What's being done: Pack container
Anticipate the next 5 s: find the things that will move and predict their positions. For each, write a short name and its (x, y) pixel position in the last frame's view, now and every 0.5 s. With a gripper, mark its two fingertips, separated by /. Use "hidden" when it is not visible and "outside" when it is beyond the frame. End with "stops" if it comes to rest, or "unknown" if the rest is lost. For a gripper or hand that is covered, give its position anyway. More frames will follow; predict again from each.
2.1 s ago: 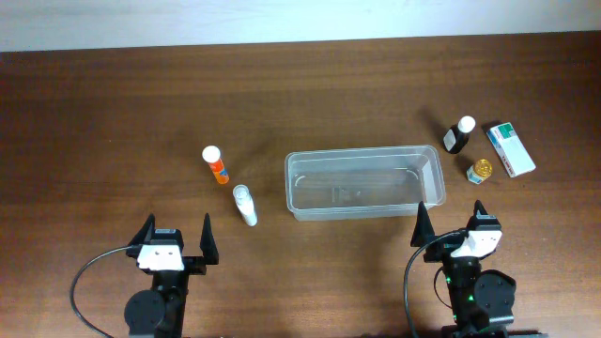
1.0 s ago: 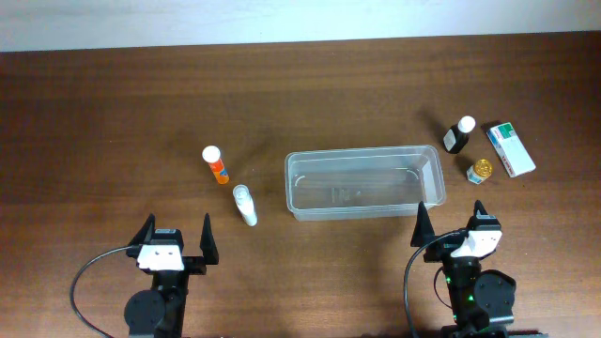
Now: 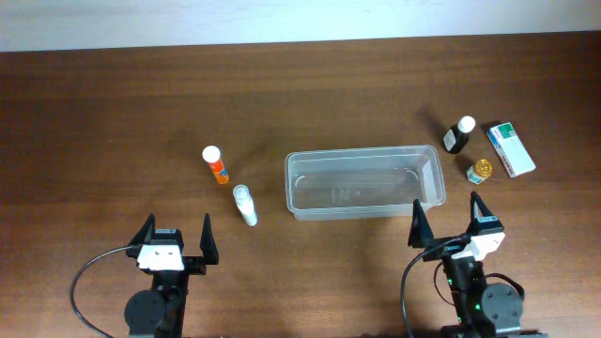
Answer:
robot's right gripper: (417, 201)/(465, 194) (501, 150)/(576, 155) (553, 112)/outside (532, 119)/(578, 125) (515, 150)/(555, 149) (507, 134)/(547, 131) (471, 103)/(508, 99) (453, 106)/(495, 103) (443, 126)/(475, 125) (447, 128)/(468, 127) (450, 129)/(464, 129)

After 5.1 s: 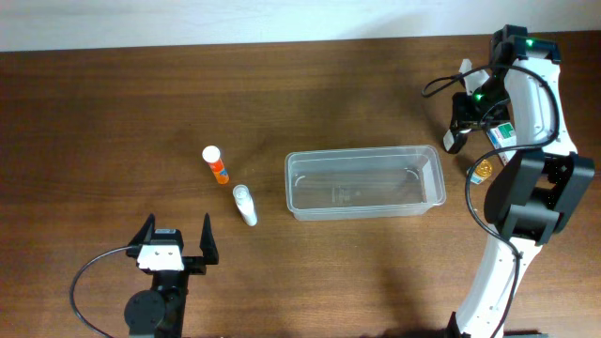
dark bottle with white cap: (458, 135) (459, 138) (475, 107) (441, 157) (420, 171) (417, 177) stops
robot's right gripper: (452, 130)/(463, 129) (459, 129)/(465, 129) (475, 102)/(482, 102) (439, 149)/(446, 149) (419, 166)/(426, 167) (415, 172)/(423, 171) (411, 167)/(425, 166) (438, 100)/(473, 97) (510, 118)/(550, 117) (496, 150)/(533, 147) (494, 158)/(527, 154)

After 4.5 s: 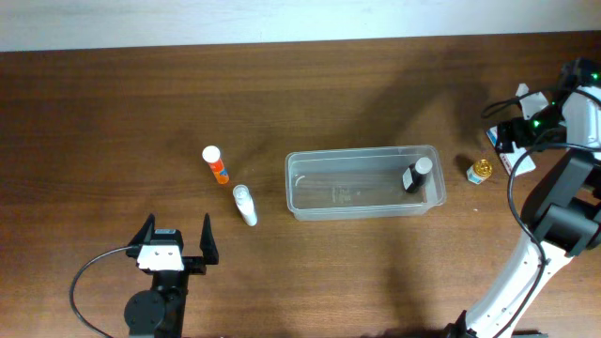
white and green medicine box: (511, 149) (511, 149) (512, 149) (513, 142) (501, 112) (455, 123) (388, 163) (358, 169) (354, 188) stops
robot's right gripper: (497, 150)/(535, 147) (493, 159)/(526, 154) (503, 153)/(520, 154) (511, 143)/(521, 145) (509, 121)/(521, 123) (448, 110)/(462, 109) (376, 177)/(387, 170) (360, 176)/(366, 165) (354, 187)/(359, 173) (358, 166)/(374, 139) (488, 108)/(541, 112)

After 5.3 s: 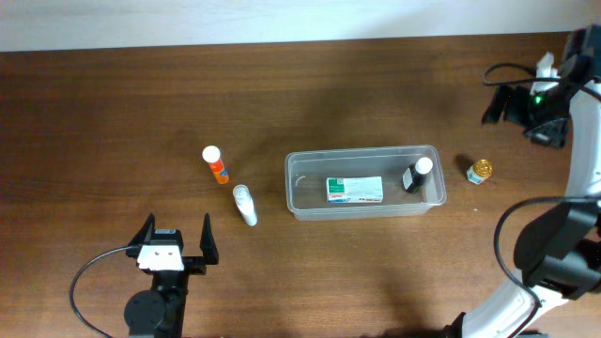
small jar with gold lid: (480, 171) (480, 171) (480, 171) (480, 171) (481, 172) (483, 172) (487, 159) (466, 149) (401, 170) (394, 187) (403, 199)
robot's right gripper: (484, 119)/(526, 137) (467, 146)/(506, 168) (457, 161)/(491, 180) (461, 162)/(487, 177) (464, 168)/(483, 178) (468, 175)/(479, 180) (484, 155)/(498, 162) (437, 142)/(454, 145) (387, 169)/(403, 169) (378, 185)/(394, 184) (383, 186)/(400, 185)

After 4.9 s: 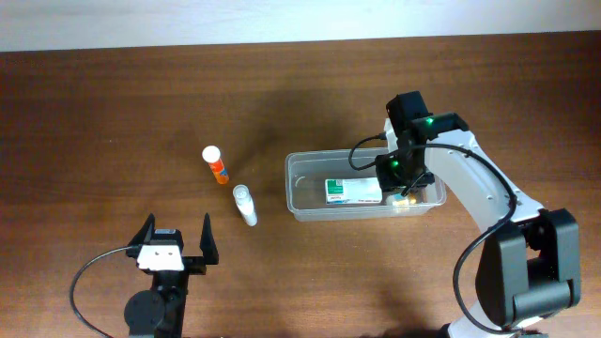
robot's left gripper: (155, 216)/(205, 216) (155, 216)/(205, 216) (155, 216)/(205, 216) (155, 216)/(206, 216) (171, 202)/(222, 214) (184, 150)/(234, 171) (188, 184)/(237, 174) (210, 202)/(252, 180) (223, 213)/(265, 195) (223, 213)/(265, 196) (235, 212)/(278, 200)
robot's right gripper: (383, 186)/(399, 185) (375, 180)/(392, 178) (429, 107)/(471, 113) (498, 129)/(545, 154) (495, 138)/(541, 162) stops

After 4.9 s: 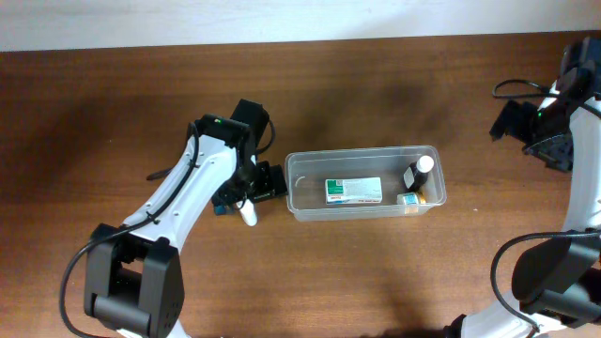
white bottle with clear cap: (245, 205) (247, 206) (251, 185) (254, 164) (257, 147) hidden (325, 184) (321, 185) (315, 180) (314, 184) (316, 190)
robot's left gripper: (235, 212)/(279, 199) (240, 209)/(267, 202) (241, 208)/(253, 206) (240, 203)/(252, 200) (266, 142)/(281, 141) (324, 166)/(339, 168) (322, 180)/(335, 182) (316, 179)/(329, 179) (312, 178)/(324, 179) (310, 174)/(323, 174) (305, 175)/(331, 175)

